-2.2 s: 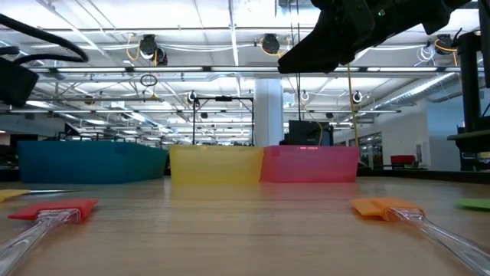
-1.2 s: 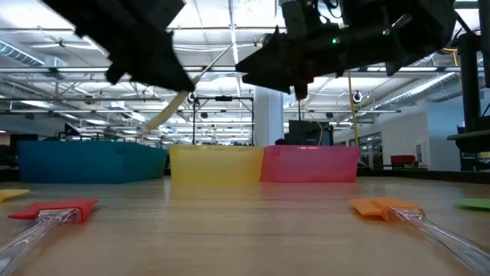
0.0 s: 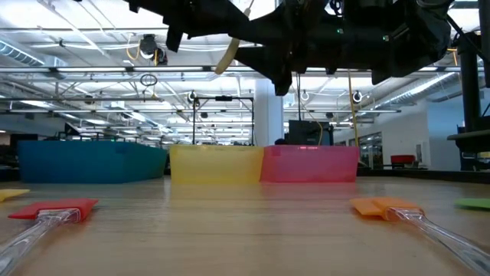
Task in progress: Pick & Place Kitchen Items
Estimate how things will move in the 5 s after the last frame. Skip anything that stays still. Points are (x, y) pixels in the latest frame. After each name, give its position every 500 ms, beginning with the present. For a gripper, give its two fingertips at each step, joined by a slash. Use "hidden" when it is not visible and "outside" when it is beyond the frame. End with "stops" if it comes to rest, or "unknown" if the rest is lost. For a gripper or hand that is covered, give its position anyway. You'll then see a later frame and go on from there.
knife with cream handle: (240, 29) (248, 22) (246, 31) (246, 33) (258, 33) (286, 68) (293, 102) (295, 134) hidden hidden hidden
robot's left gripper: (243, 25)/(245, 21) (251, 18)/(253, 13) (249, 26)/(252, 21) (246, 32)/(249, 26) (238, 51)/(241, 45) (234, 57)/(238, 51) (236, 58)/(239, 52) (235, 59)/(239, 53) (234, 61)/(237, 56) (232, 65)/(235, 61) (217, 84)/(220, 80)
robot's right gripper: (230, 39)/(231, 56) (230, 41)/(230, 48) (230, 49)/(230, 55) (231, 51)/(231, 57) (245, 49)/(245, 54) (292, 93)/(296, 94) (294, 114)/(298, 114) (314, 156)/(319, 156) (316, 164)/(322, 164) (309, 161)/(315, 160) (293, 135)/(298, 135)

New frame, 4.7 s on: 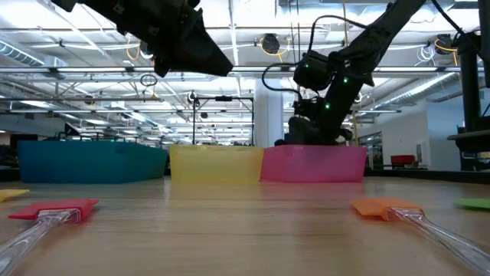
robot's left gripper: (228, 69)/(231, 65) (209, 88)/(212, 84) (136, 114)/(136, 108) (44, 136)/(45, 134) outside outside outside outside outside outside outside
robot's right gripper: (305, 155)/(310, 155) (283, 124)/(287, 125) (246, 74)/(247, 76) (241, 67)/(244, 72) (252, 77)/(250, 82) (277, 75)/(272, 78) (280, 70)/(274, 73) stops

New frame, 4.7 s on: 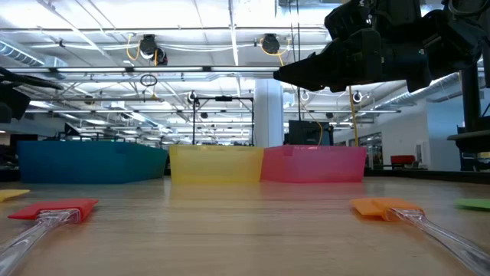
green utensil with clear handle: hidden hidden hidden (196, 100) (199, 132) (196, 156) hidden hidden hidden hidden hidden
yellow plastic bin: (216, 164) (216, 164) (216, 164) (216, 164) (216, 164) (213, 164) (207, 164) (200, 163) (197, 163) stops
robot's left gripper: outside outside (124, 108)/(127, 106) (212, 83)/(214, 81) (211, 121)/(214, 120) (204, 151)/(207, 151) (201, 153)/(203, 153) (198, 159)/(201, 158) (198, 159)/(201, 158) (196, 159)/(202, 158) (205, 148)/(211, 145)

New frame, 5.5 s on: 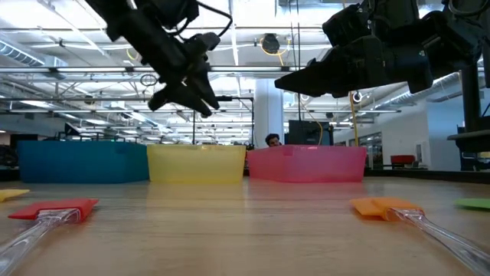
yellow spatula with clear handle: (3, 196) (3, 196) (3, 196) (3, 196) (3, 196) (3, 196) (3, 196) (3, 196) (4, 195) (25, 184) (60, 167)
robot's left gripper: (213, 113)/(219, 107) (127, 127)/(137, 118) outside/(7, 128) outside outside outside outside/(14, 164) outside/(1, 196) outside (18, 195)/(25, 194) (69, 182)/(73, 182)
robot's right gripper: (282, 81)/(276, 84) (282, 81)/(276, 83) (282, 81)/(276, 83) (282, 81)/(276, 83) (284, 90)/(278, 92) (285, 94)/(280, 99) (287, 99)/(282, 105) (306, 151)/(307, 153) (304, 148)/(305, 152) (300, 144)/(301, 147) (300, 144)/(301, 147)

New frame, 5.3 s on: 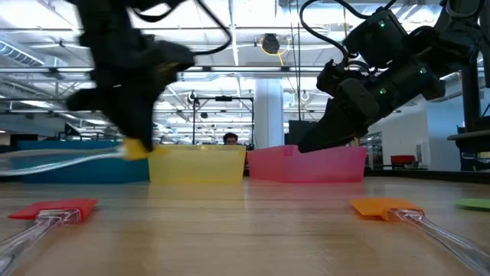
yellow spatula with clear handle: (80, 156) (190, 123) (187, 134) hidden hidden hidden hidden hidden hidden hidden hidden
robot's left gripper: (140, 154)/(144, 152) (215, 111)/(218, 111) (200, 129)/(203, 128) (204, 167)/(207, 166) (200, 171)/(207, 170) (213, 146)/(221, 144) (206, 100)/(213, 95) (192, 89)/(197, 83) (192, 84)/(195, 80) (179, 93)/(182, 93) (167, 109)/(171, 110)
robot's right gripper: (300, 144)/(301, 147) (300, 143)/(301, 146) (296, 137)/(297, 141) (296, 137)/(297, 140) (296, 137)/(297, 140) (295, 137)/(296, 140) (295, 136)/(296, 139) (305, 130)/(303, 137) (286, 58)/(286, 73) (431, 110)/(426, 128) outside/(482, 168)

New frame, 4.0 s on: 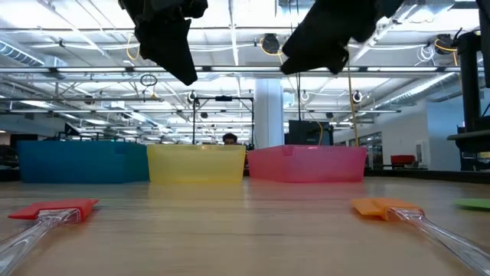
green spatula with clear handle: (484, 205) (484, 205) (484, 205) (484, 205) (483, 202) (483, 196) (395, 144) (262, 78) (222, 108) (228, 146) hidden
robot's left gripper: (192, 84)/(195, 80) (179, 93)/(182, 93) (167, 109)/(171, 110) (172, 108)/(177, 108) (172, 108)/(177, 108) (172, 108)/(177, 108) (158, 89)/(162, 87) (141, 58)/(145, 56) (139, 55)/(142, 54) stops
robot's right gripper: (286, 58)/(286, 73) (431, 110)/(426, 128) outside/(482, 168) outside outside outside (337, 119)/(337, 120) (227, 48)/(228, 49) (219, 76)/(221, 77) (231, 124)/(233, 125) (237, 144)/(239, 145)

